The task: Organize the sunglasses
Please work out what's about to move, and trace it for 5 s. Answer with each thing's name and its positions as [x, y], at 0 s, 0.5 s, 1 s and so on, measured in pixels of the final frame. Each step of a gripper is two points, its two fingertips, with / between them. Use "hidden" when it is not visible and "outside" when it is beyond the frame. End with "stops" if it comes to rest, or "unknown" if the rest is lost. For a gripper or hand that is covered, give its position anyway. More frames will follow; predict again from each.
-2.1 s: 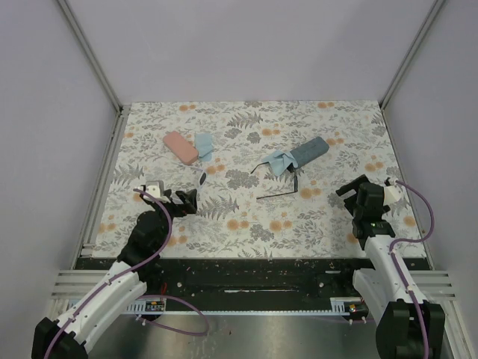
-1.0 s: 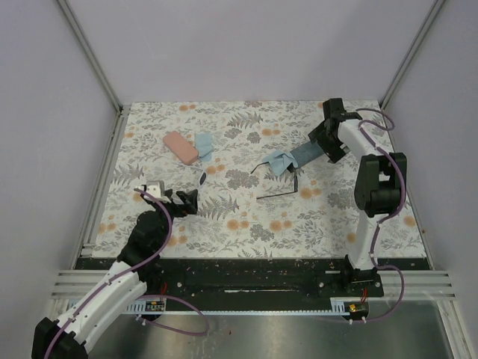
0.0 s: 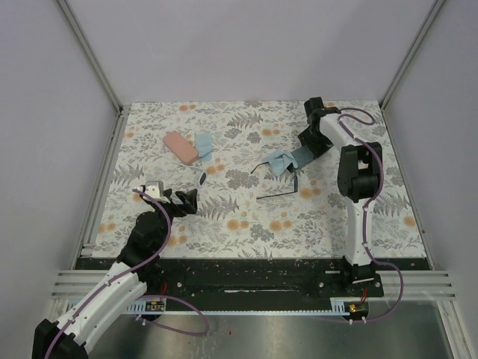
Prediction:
grey-blue glasses case with green lining: [307, 153] [304, 146] [248, 160] [231, 192] stops
robot's left gripper: [171, 189]/[195, 189] [172, 189]/[195, 189] [172, 190]/[195, 189] [173, 192]/[196, 191] [185, 189]/[208, 189] [209, 184]/[232, 188] [217, 189]/[240, 195] [216, 193]/[237, 199] [218, 194]/[239, 198] stops
robot's right gripper: [305, 147]/[316, 158] [302, 133]/[317, 143] [238, 158]/[255, 161] [220, 187]/[241, 191] [263, 162]/[284, 170] [295, 182]/[318, 189] [297, 185]/[320, 192] stops

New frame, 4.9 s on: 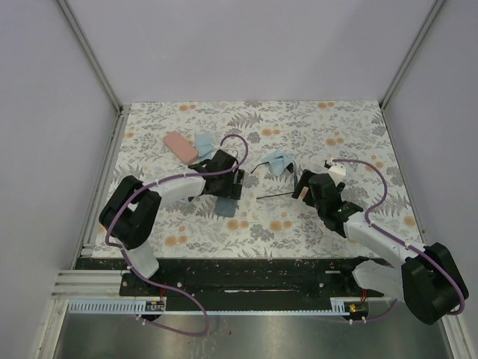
grey-blue glasses case with green lining: [229, 194] [229, 193] [228, 193] [228, 191] [234, 179] [244, 174] [245, 175] [247, 176] [248, 180] [245, 182] [235, 193]
robot's left gripper: [220, 193]/[239, 196] [220, 192]/[239, 194] [221, 192]/[238, 194] [220, 191]/[237, 193] [230, 179]/[242, 178] [243, 175]/[246, 173] [246, 174]/[244, 173] [249, 177]/[246, 175] [250, 180]/[249, 178] [241, 179]/[249, 181] [226, 191]/[240, 192]
robot's right gripper: [297, 187]/[319, 195] [297, 185]/[319, 193] [297, 185]/[319, 193] [296, 186]/[318, 193] [269, 183]/[285, 184] [261, 174]/[264, 174] [261, 175]/[259, 172] [254, 173]/[251, 172] [253, 173]/[251, 174] [253, 174]/[256, 174] [246, 185]/[258, 189]

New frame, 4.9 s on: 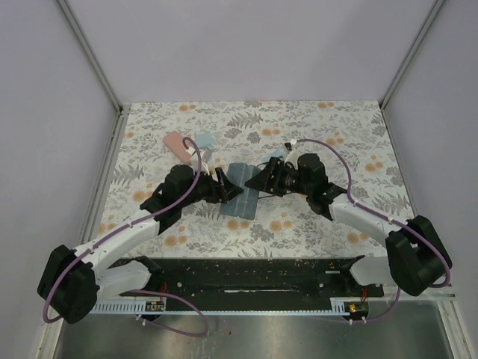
grey-blue glasses case with green lining: [241, 191] [222, 197] [222, 194] [223, 195] [231, 198] stops
robot's left gripper: [228, 188]/[241, 189] [203, 195]/[220, 195] [201, 181]/[220, 186] [208, 183]/[224, 191] [225, 192]/[246, 201] [238, 200]/[248, 203] [226, 186]/[235, 186] [205, 185]/[216, 183] [198, 187]/[211, 185] stops
robot's right gripper: [247, 183]/[258, 186] [262, 179]/[280, 185] [282, 187]/[304, 193] [293, 187]/[315, 194] [298, 189]/[319, 197] [295, 191]/[317, 199] [289, 179]/[306, 184] [282, 165]/[296, 168] [278, 165]/[287, 172] [278, 171]/[286, 179] [279, 169]/[279, 169]

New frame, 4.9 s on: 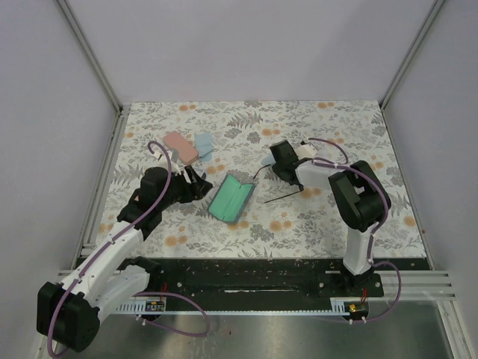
grey-blue glasses case with green lining: [232, 198] [232, 198] [232, 198] [232, 198] [233, 195] [233, 194] [233, 194] [233, 192] [230, 181] [229, 171] [229, 171]
light blue cleaning cloth: [276, 162] [276, 158] [262, 164] [265, 193] [272, 213] [270, 214] [270, 215] [270, 215] [270, 217] [255, 210] [246, 206]
robot's left gripper: [198, 187]/[211, 184] [198, 188]/[211, 185] [198, 191]/[212, 188] [200, 194]/[217, 191] [214, 191]/[219, 190] [225, 167]/[225, 167] [223, 173]/[227, 173] [229, 186]/[231, 186] [230, 163]/[232, 163] [225, 148]/[230, 147] [221, 180]/[228, 179]
robot's right gripper: [279, 169]/[280, 170] [280, 157]/[280, 157] [251, 144]/[251, 144] [264, 196]/[264, 196] [272, 213]/[272, 213] [271, 215]/[271, 215] [270, 215]/[270, 215] [270, 215]/[270, 215] [270, 214]/[270, 214] [244, 206]/[244, 206] [264, 232]/[280, 236]

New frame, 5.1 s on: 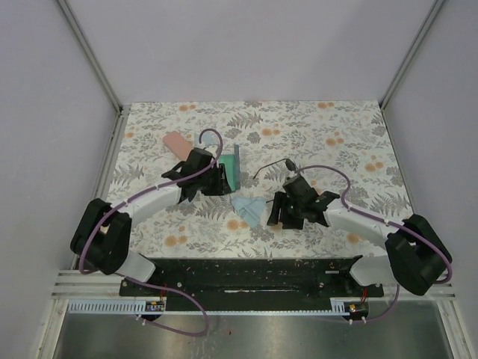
light blue cleaning cloth: [249, 209] [249, 209] [249, 209] [249, 209] [249, 209] [246, 208] [240, 209] [240, 209] [241, 208] [247, 211] [255, 216]
black thin-framed sunglasses: [285, 179] [286, 172] [287, 160] stops
robot's left gripper: [223, 190]/[230, 190] [223, 197]/[229, 197] [225, 201]/[234, 201] [232, 199]/[239, 199] [236, 201]/[236, 201] [234, 197]/[234, 197] [228, 202]/[228, 202] [229, 199]/[229, 199] [230, 199]/[233, 198] [231, 194]/[241, 192] [231, 212]/[241, 213]
robot's right gripper: [268, 223]/[282, 226] [274, 192]/[283, 197] [269, 188]/[280, 191] [261, 202]/[266, 203] [265, 202]/[265, 202] [266, 197]/[266, 197] [255, 197]/[258, 197] [248, 204]/[248, 204] [249, 201]/[249, 201] [263, 211]/[263, 211] [272, 218]/[272, 218]

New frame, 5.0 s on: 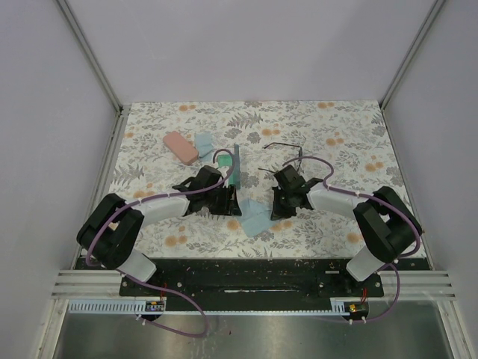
robot's left gripper: [232, 213]/[241, 213] [237, 209]/[242, 210] [240, 212]/[240, 212] [242, 209]/[242, 209] [242, 209]/[242, 209] [239, 206]/[244, 207] [240, 199]/[250, 207] [242, 211]/[248, 218] [246, 215]/[248, 218] [250, 216]/[250, 216] [245, 213]/[251, 221]
robot's right gripper: [272, 218]/[272, 218] [258, 211]/[258, 211] [251, 214]/[251, 214] [251, 206]/[251, 206] [274, 183]/[274, 183] [274, 190]/[278, 191] [278, 199]/[284, 202] [279, 197]/[286, 202] [279, 197]/[286, 202] [277, 200]/[285, 207] [268, 202]/[276, 209]

